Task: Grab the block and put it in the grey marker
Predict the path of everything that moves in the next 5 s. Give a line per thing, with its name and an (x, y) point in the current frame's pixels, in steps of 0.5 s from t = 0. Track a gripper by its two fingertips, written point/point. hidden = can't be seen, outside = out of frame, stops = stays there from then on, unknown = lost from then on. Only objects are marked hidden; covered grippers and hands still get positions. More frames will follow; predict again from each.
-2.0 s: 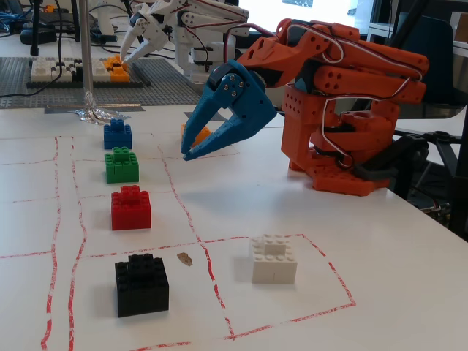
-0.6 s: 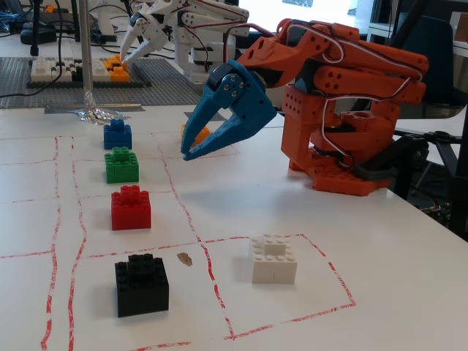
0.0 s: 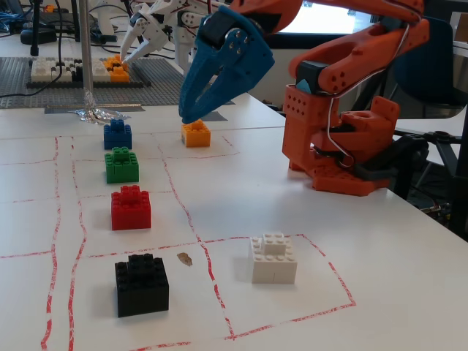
white block: (273, 259) (273, 259) (273, 259) (273, 259) (273, 259) (272, 257) (269, 253) (260, 220) (239, 138) (220, 68) (208, 50)
blue gripper: (181, 116)/(184, 122) (264, 153)/(265, 151) (282, 194)/(280, 178) (286, 236)/(278, 205) (287, 270)/(276, 227) (282, 282)/(271, 237) (273, 277)/(266, 241) (258, 241)/(260, 210) (228, 155)/(246, 131) (200, 79)/(232, 63) (187, 58)/(220, 50)

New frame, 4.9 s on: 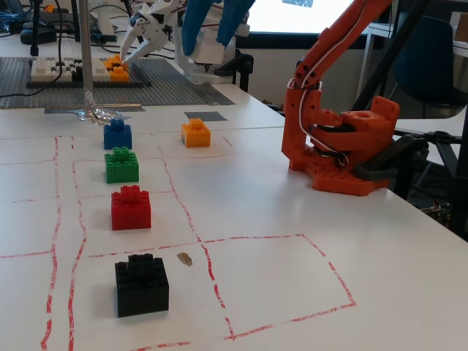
white block: (208, 47) (204, 64) (211, 87) (207, 99) (203, 106) stops
blue gripper: (187, 55)/(220, 46) (187, 69)/(218, 64) (197, 93)/(223, 92) (193, 105)/(218, 104) (182, 109)/(216, 113) (173, 86)/(222, 98) (193, 60)/(220, 66) (201, 81)/(208, 84) (194, 118)/(197, 123) (187, 148)/(189, 155) (186, 155)/(188, 162)

